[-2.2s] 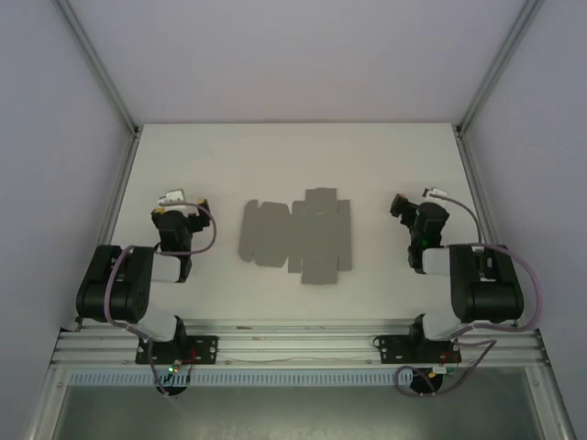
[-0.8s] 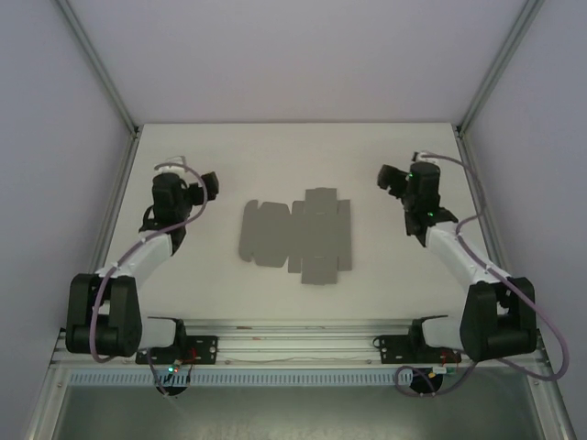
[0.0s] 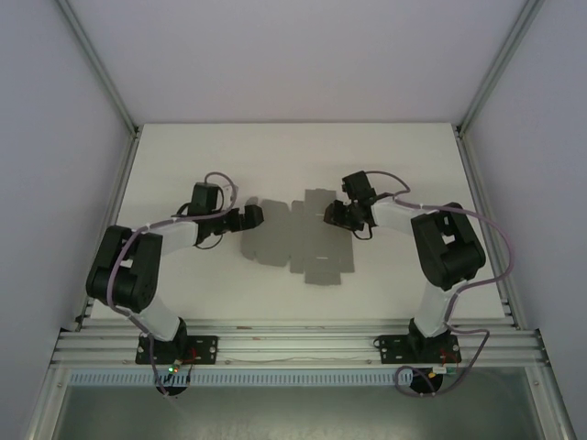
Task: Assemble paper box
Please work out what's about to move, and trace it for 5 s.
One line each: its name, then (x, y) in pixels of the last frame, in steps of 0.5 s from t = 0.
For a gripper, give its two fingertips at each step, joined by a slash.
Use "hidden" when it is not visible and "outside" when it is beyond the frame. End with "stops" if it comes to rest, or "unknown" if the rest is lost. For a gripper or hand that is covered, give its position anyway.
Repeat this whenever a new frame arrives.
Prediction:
grey cardboard box: (299, 236) (300, 231) (303, 208) (304, 182) (301, 193) (296, 215) (289, 227) (289, 236) stops
robot's left gripper: (242, 218)/(264, 215) (267, 223)/(273, 222) (268, 197)/(269, 198) (263, 179)/(264, 180) (239, 185)/(257, 183) (232, 204)/(257, 200) (277, 179)/(294, 176) (281, 181)/(296, 175) (281, 183)/(288, 181) (293, 193)/(301, 193) (295, 194)/(305, 193)
robot's right gripper: (322, 219)/(333, 220) (323, 216)/(332, 216) (342, 190)/(362, 189) (347, 198)/(354, 196) (348, 200)/(348, 200) (337, 209)/(337, 209) (322, 210)/(323, 209) (321, 215)/(321, 215) (323, 211)/(323, 210) stops

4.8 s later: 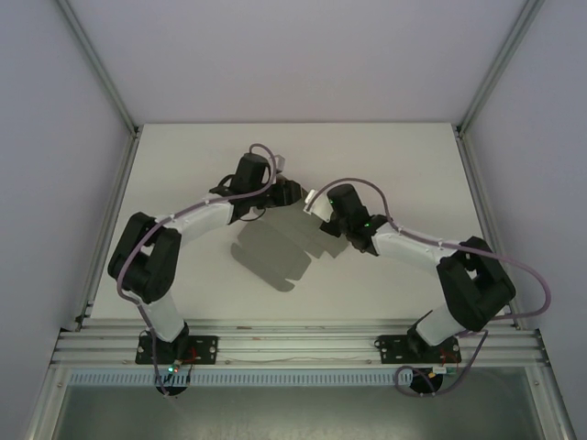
grey cardboard box: (286, 236) (293, 234) (293, 232) (293, 231) (293, 230) (293, 228) (293, 228) (304, 230) stops
robot's left gripper: (295, 192)/(305, 191) (254, 198)/(280, 196) (221, 214)/(247, 207) (242, 215)/(263, 212) (270, 215)/(284, 216) (277, 213)/(279, 213) (275, 212)/(280, 213) (232, 199)/(257, 197) (225, 180)/(250, 175) (260, 203)/(273, 204) (270, 209)/(283, 213)
robot's right gripper: (319, 209)/(319, 209) (322, 207)/(322, 206) (326, 206)/(326, 206) (328, 205)/(328, 205) (324, 207)/(324, 207) (324, 207)/(324, 207) (324, 207)/(324, 207) (319, 199)/(319, 199) (315, 195)/(315, 195) stops

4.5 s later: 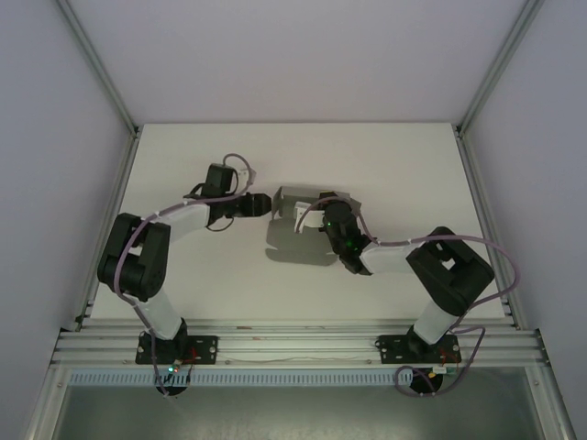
grey cardboard box: (306, 224) (306, 226) (305, 229) (304, 233) (304, 231) (303, 235) (302, 240) (302, 244) (301, 241) (301, 238) (301, 236)
robot's left gripper: (259, 202)/(273, 203) (270, 208)/(283, 213) (278, 208)/(290, 215) (284, 202)/(287, 204) (283, 200)/(288, 201) (279, 209)/(280, 209) (283, 205)/(284, 206) (295, 210)/(297, 211) (295, 210)/(300, 214) (291, 209)/(294, 211) (287, 202)/(288, 202)
robot's right gripper: (317, 193)/(317, 193) (318, 194)/(318, 194) (313, 202)/(313, 202) (312, 205)/(312, 205) (313, 204)/(313, 203) (311, 205)/(311, 205) (311, 223)/(318, 194) (306, 189)/(328, 164) (299, 210)/(315, 191) (296, 210)/(313, 192) (293, 201)/(312, 189)

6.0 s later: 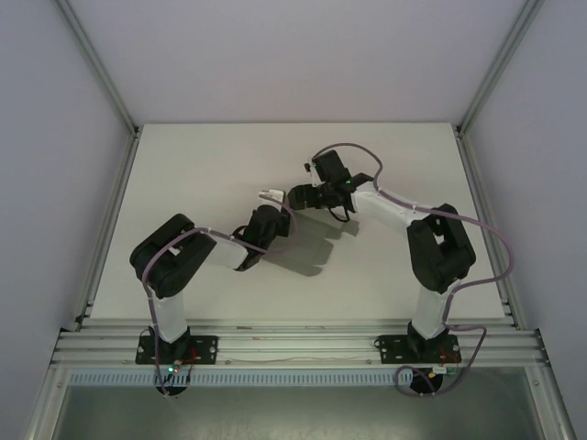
grey cardboard box: (301, 235) (292, 218) (294, 214) (294, 214) (289, 212) (287, 214) (286, 210) (285, 212) (290, 212) (291, 209) (292, 208)
robot's left gripper: (284, 205)/(285, 205) (278, 197)/(279, 197) (282, 191)/(283, 191) (284, 192)/(285, 192) (278, 188)/(279, 187) (275, 190)/(281, 190) (271, 190)/(285, 191) (272, 187)/(281, 189) (279, 189)/(280, 189) (274, 187)/(275, 187) (274, 187)/(275, 187)
robot's right gripper: (289, 206)/(309, 197) (318, 200)/(344, 181) (328, 215)/(343, 195) (323, 199)/(334, 185) (318, 196)/(319, 196) (317, 200)/(317, 199) (317, 199)/(318, 199) (318, 201)/(318, 200) (314, 205)/(334, 183) (330, 175)/(360, 158) (312, 192)/(338, 176)

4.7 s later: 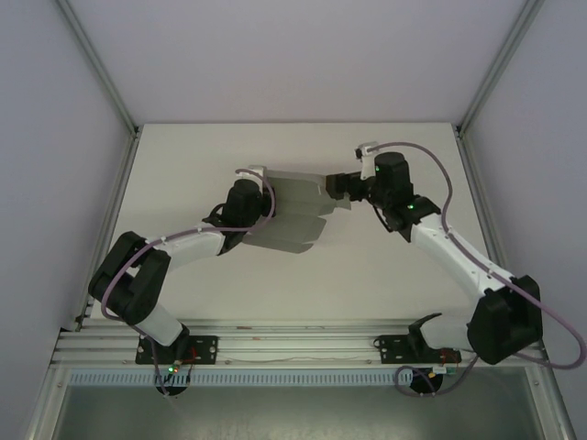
grey cardboard box: (291, 208) (293, 207) (293, 206) (296, 204) (296, 204) (295, 206) (294, 206) (293, 208) (293, 208) (294, 203) (299, 194)
robot's right gripper: (326, 182)/(354, 167) (305, 186)/(333, 173) (315, 186)/(348, 180) (343, 211)/(376, 207) (326, 195)/(357, 188) (309, 195)/(339, 185) (350, 193)/(382, 183) (341, 199)/(357, 188) (314, 205)/(322, 194) (306, 189)/(313, 184) (316, 173)/(317, 173)

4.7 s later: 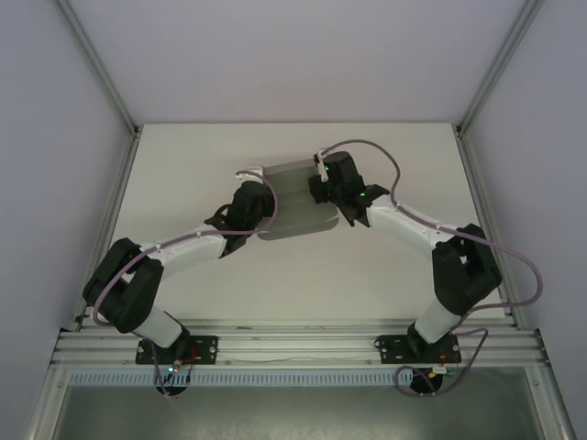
grey cardboard box: (295, 200) (302, 191) (303, 199) (297, 200) (296, 204) (294, 244) (297, 239) (296, 237) (293, 239) (294, 237) (292, 230)
robot's left gripper: (268, 187)/(270, 187) (274, 184)/(275, 184) (275, 187)/(277, 187) (273, 186)/(274, 186) (278, 184)/(279, 184) (295, 219)/(295, 221) (294, 222)/(294, 224) (296, 203)/(299, 221) (300, 182)/(309, 214) (223, 157)/(258, 165) (201, 205)/(234, 202)
robot's right gripper: (308, 182)/(313, 179) (320, 171)/(320, 171) (316, 179)/(327, 174) (310, 182)/(330, 170) (335, 175)/(369, 167) (367, 204)/(403, 203) (367, 209)/(402, 207) (366, 213)/(400, 211) (360, 215)/(394, 210) (318, 218)/(334, 196) (289, 219)/(292, 212)

